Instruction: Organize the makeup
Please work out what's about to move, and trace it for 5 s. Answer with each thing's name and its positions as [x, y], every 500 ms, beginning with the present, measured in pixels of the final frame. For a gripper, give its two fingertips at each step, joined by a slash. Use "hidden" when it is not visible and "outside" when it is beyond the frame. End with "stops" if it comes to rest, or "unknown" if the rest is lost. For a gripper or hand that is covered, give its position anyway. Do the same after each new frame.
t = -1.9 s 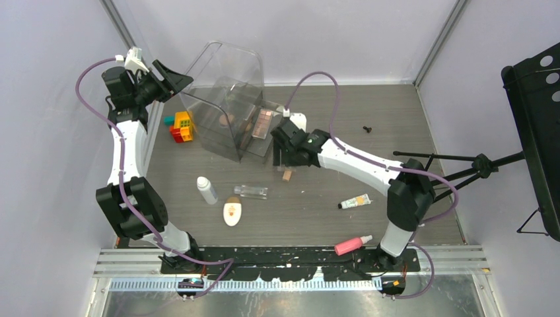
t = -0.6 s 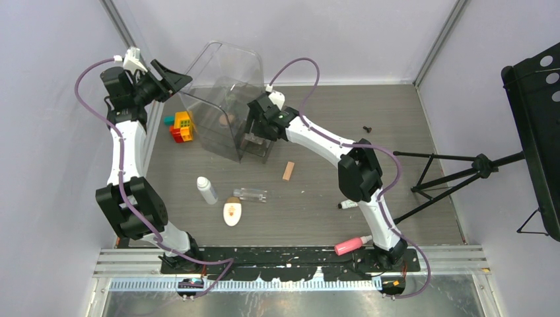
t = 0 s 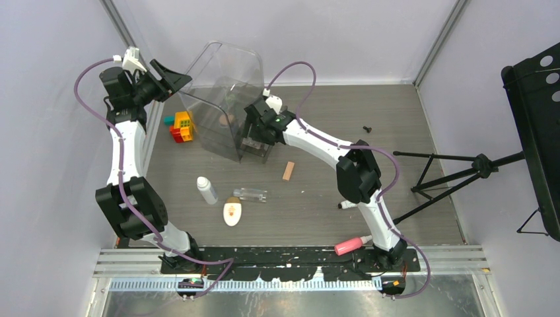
robot's right gripper: [245, 135]/[262, 140] [244, 136]/[264, 141] [268, 114]/[291, 117] [320, 129]/[345, 134] [323, 151]/[349, 156] [314, 159]/[339, 164] [305, 161]/[329, 166] [297, 150]/[320, 156] [282, 136]/[304, 142] [269, 130]/[290, 137] [257, 127]/[276, 134]

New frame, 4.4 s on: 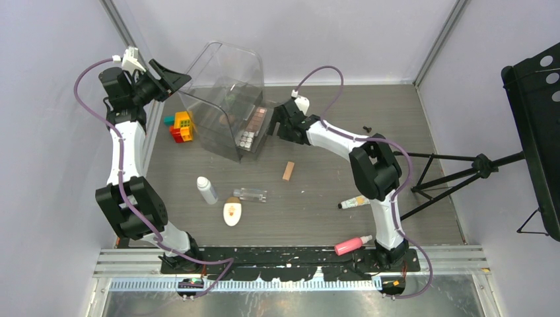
robot's right gripper: [271, 132]/[292, 138] [258, 128]/[277, 134] [252, 126]/[270, 133] [265, 124]/[285, 132] [267, 107]/[274, 117] [254, 104]/[258, 113] [252, 108]/[254, 115] [250, 109]/[251, 113] [250, 109]/[250, 110] [258, 112]/[258, 112] [266, 118]/[266, 118]

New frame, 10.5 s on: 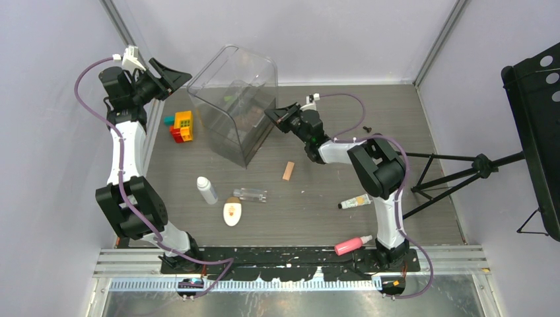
robot's left gripper: [182, 82]/[190, 75] [182, 82]/[190, 74] [182, 81]/[190, 74] [182, 82]/[190, 74] [182, 81]/[190, 74] [177, 75]/[188, 69] [165, 71]/[182, 69] [170, 80]/[182, 79] [169, 81]/[185, 80] [171, 83]/[187, 82] [173, 84]/[188, 83]
robot's right gripper: [265, 112]/[265, 112] [271, 113]/[271, 113] [274, 112]/[274, 112] [273, 108]/[275, 111] [274, 102]/[277, 106] [274, 82]/[276, 86] [270, 65]/[273, 69] [265, 50]/[268, 54] [267, 97]/[271, 103] [261, 109]/[263, 114] [260, 110]/[260, 114]

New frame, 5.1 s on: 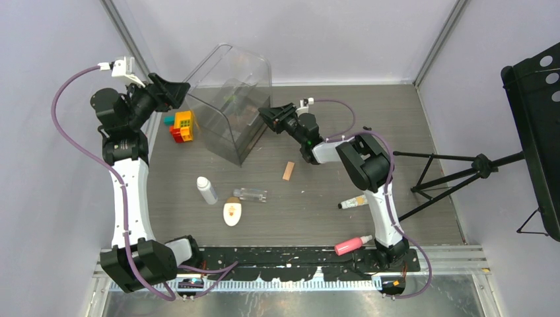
clear acrylic makeup organizer with lid and drawer: [230, 102] [227, 101] [225, 100] [222, 98] [221, 96] [221, 94] [221, 94] stops
robot's left gripper: [173, 84]/[188, 83] [173, 84]/[189, 83] [173, 84]/[189, 83] [173, 85]/[189, 83] [169, 83]/[187, 82] [168, 86]/[186, 86] [168, 83]/[188, 81] [173, 76]/[190, 75] [177, 74]/[187, 73] [178, 72]/[182, 71] [178, 71]/[184, 69]
robot's right gripper: [259, 110]/[259, 113] [258, 111]/[258, 112] [260, 107]/[260, 108] [261, 92]/[261, 94] [259, 80]/[260, 82] [257, 71]/[257, 73] [256, 68]/[256, 70] [254, 65]/[254, 67] [255, 62]/[256, 68] [273, 61]/[277, 64] [272, 76]/[278, 79]

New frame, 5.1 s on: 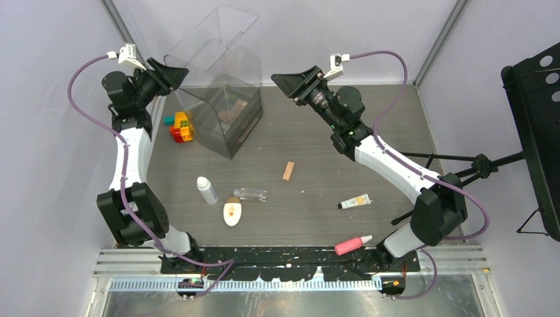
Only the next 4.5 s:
robot's left gripper: [178, 72]/[185, 69] [170, 63]/[179, 59] [163, 60]/[171, 56] [159, 63]/[167, 58] [159, 62]/[167, 56] [162, 69]/[170, 63] [168, 77]/[176, 71] [173, 83]/[181, 76] [173, 83]/[181, 77] [180, 83]/[188, 78]
robot's right gripper: [273, 77]/[278, 80] [273, 80]/[278, 83] [273, 81]/[278, 84] [271, 82]/[276, 86] [270, 82]/[276, 86] [270, 89]/[276, 93] [251, 107]/[262, 112] [238, 107]/[252, 111] [241, 106]/[255, 110] [250, 104]/[254, 105]

